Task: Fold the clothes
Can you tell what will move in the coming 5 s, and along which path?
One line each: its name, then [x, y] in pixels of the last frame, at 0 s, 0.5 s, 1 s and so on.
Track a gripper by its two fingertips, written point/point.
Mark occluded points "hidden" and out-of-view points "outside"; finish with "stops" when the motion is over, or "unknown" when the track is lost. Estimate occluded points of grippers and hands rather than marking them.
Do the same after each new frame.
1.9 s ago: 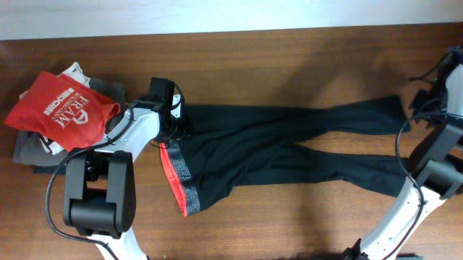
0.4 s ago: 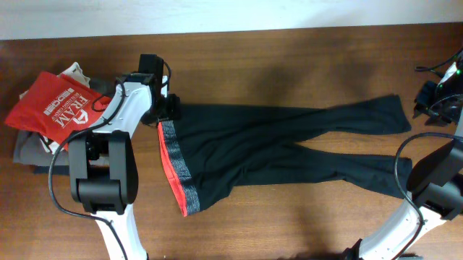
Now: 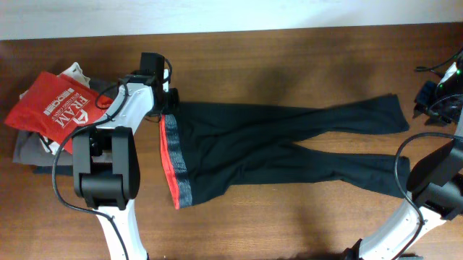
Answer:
black leggings with red waistband: [268, 146] [257, 137] [257, 137] [257, 137] [257, 137] [257, 137] [257, 137] [257, 140] [260, 148] stops
robot's left gripper: [169, 107]/[170, 107] [142, 100]/[171, 93] [143, 136]/[174, 127] [142, 145]/[175, 137] [159, 180]/[182, 174] [172, 183]/[172, 183] [167, 184]/[167, 184] [164, 184]/[164, 184] [149, 172]/[149, 172] [150, 175]/[150, 175] [151, 170]/[151, 170]
robot's right gripper: [414, 117]/[425, 123] [414, 117]/[425, 123] [407, 126]/[419, 132] [404, 140]/[418, 147] [374, 167]/[397, 180] [372, 166]/[392, 180] [368, 180]/[387, 197] [377, 187]/[385, 194] [404, 207]/[405, 207] [413, 182]/[421, 195] [394, 125]/[413, 141]

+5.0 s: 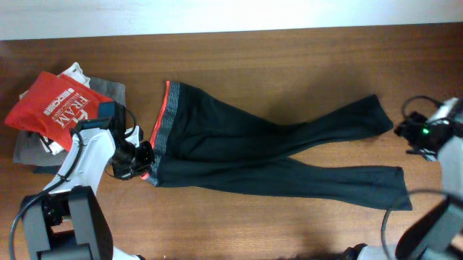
robot's left gripper: [151, 170]/[151, 170] [151, 169]/[151, 169] [151, 169]/[151, 169] [152, 169]/[152, 169] [152, 167]/[152, 167] [152, 165]/[152, 165] [152, 161]/[161, 158] [160, 152]/[163, 151] [161, 152]/[161, 152] [158, 159]/[158, 159] [157, 159]/[157, 159]
robot's right gripper: [397, 126]/[416, 142] [381, 127]/[399, 140] [379, 124]/[386, 129] [421, 114]/[423, 115] [405, 121]/[415, 129] [388, 149]/[398, 158] [379, 153]/[391, 162] [376, 156]/[392, 167] [379, 165]/[396, 179] [385, 175]/[397, 192] [381, 125]/[400, 143]

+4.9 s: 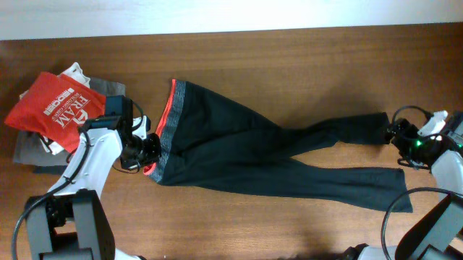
black leggings with red waistband: [263, 149] [263, 149] [264, 147] [265, 148] [267, 146] [274, 145] stops
robot's left gripper: [157, 159]/[157, 159] [157, 159]/[157, 159] [157, 158]/[157, 158] [157, 157]/[157, 157] [157, 156]/[159, 155] [156, 156]/[162, 154] [147, 175]/[160, 170] [161, 173]/[173, 168] [151, 168]/[164, 160] [157, 178]/[170, 169] [160, 172]/[168, 167]
robot's right gripper: [383, 128]/[402, 148] [376, 134]/[387, 143] [416, 103]/[416, 104] [411, 123]/[411, 124] [424, 99]/[425, 99] [402, 142]/[416, 153] [405, 173]/[419, 187] [397, 180]/[411, 196] stops

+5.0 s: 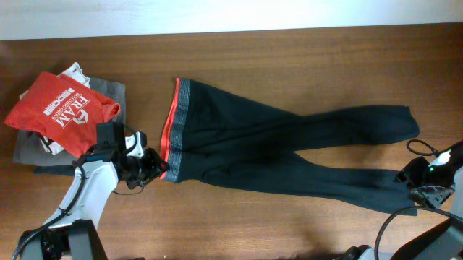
robot's left gripper: [160, 172]/[168, 167] [159, 180]/[171, 171] [161, 185]/[172, 175] [163, 178]/[169, 173] [166, 176]/[166, 176] [164, 185]/[170, 179] [170, 184]/[172, 183] [161, 181]/[161, 181] [162, 178]/[162, 178] [162, 183]/[162, 183] [160, 187]/[160, 187]
robot's right gripper: [396, 180]/[410, 196] [396, 180]/[410, 196] [395, 180]/[410, 196] [395, 180]/[410, 195] [394, 180]/[409, 196] [394, 181]/[408, 197] [394, 181]/[408, 197] [394, 180]/[409, 196] [380, 191]/[394, 208] [380, 199]/[392, 217] [392, 208]/[392, 209]

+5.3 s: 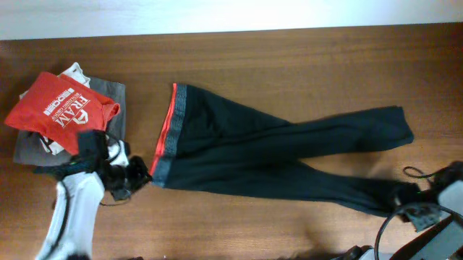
black leggings with red waistband: [272, 149] [271, 156] [267, 152] [267, 150] [269, 149] [271, 149] [271, 149] [270, 149] [284, 149] [289, 148] [271, 147]
robot's left gripper: [151, 179]/[151, 179] [124, 162]/[124, 162] [129, 127]/[129, 127] [144, 118]/[144, 118] [144, 134]/[159, 125] [150, 141]/[164, 133] [149, 141]/[163, 133] [149, 141]/[163, 134] [148, 142]/[165, 133] [143, 143]/[168, 130] [143, 145]/[168, 131]
robot's right gripper: [395, 213]/[395, 214] [429, 192]/[429, 192] [410, 167]/[410, 168] [395, 146]/[395, 147] [392, 133]/[404, 142] [393, 152]/[415, 169] [381, 152]/[402, 169] [382, 155]/[386, 158] [416, 152]/[416, 153] [381, 135]/[382, 135] [299, 135]/[300, 135]

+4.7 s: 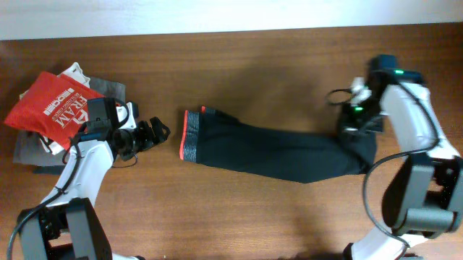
black leggings with red waistband: [282, 147] [264, 147] [263, 147] [263, 147] [263, 147] [263, 147] [263, 147] [231, 139] [210, 125] [225, 134] [230, 142]
robot's left gripper: [143, 144]/[168, 131] [143, 145]/[168, 131] [143, 146]/[169, 133] [147, 148]/[172, 134] [179, 164]/[202, 149] [183, 164]/[201, 140] [191, 151]/[195, 144] [162, 131]/[162, 130] [153, 87]/[154, 86] [228, 126]/[230, 126] [228, 138]/[242, 144]
robot's right gripper: [344, 133]/[344, 133] [276, 136]/[277, 136] [243, 141]/[257, 136] [264, 128]/[282, 123] [280, 123]/[299, 119] [280, 124]/[300, 120] [282, 126]/[301, 122] [312, 127]/[332, 126] [322, 128]/[342, 128] stops

